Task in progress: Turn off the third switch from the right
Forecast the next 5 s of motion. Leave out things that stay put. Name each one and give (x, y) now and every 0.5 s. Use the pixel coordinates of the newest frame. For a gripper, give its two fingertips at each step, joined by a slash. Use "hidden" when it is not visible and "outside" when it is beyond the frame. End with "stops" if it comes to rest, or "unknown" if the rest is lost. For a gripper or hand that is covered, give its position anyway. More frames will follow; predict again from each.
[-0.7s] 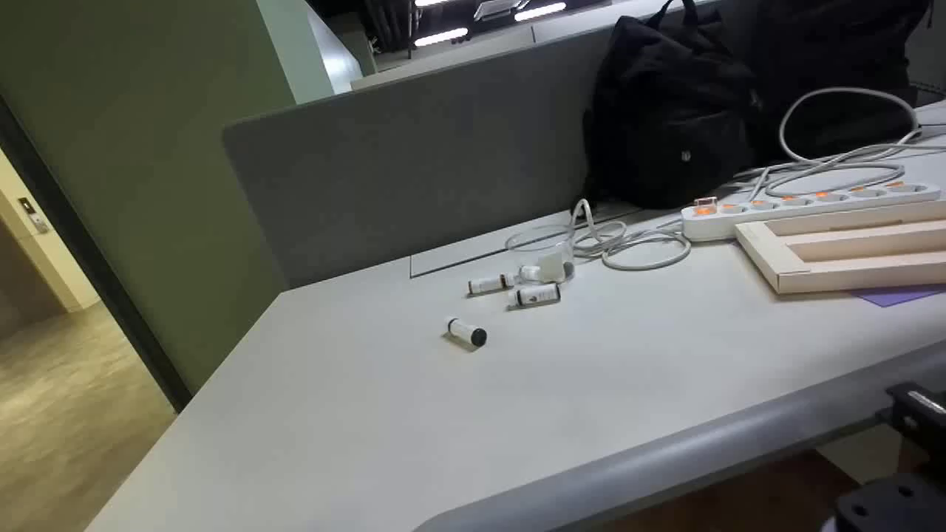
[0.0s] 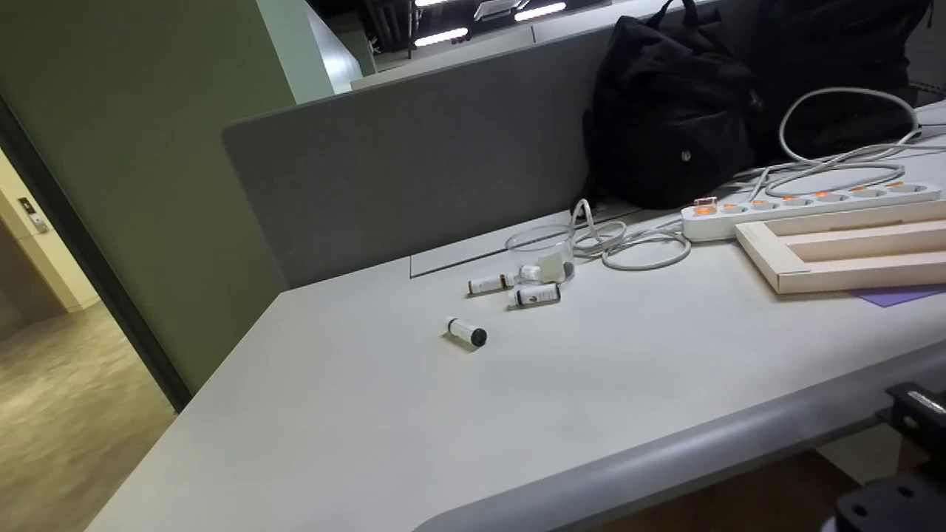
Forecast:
black two-finger robot gripper: outside outside (780, 114)/(838, 117) (788, 166)/(803, 167) (801, 185)/(807, 185) (817, 185)/(824, 185) (828, 184)/(835, 184) (832, 188)/(840, 188) (826, 190)/(833, 190) (819, 192)/(826, 192) (814, 194)/(820, 194)

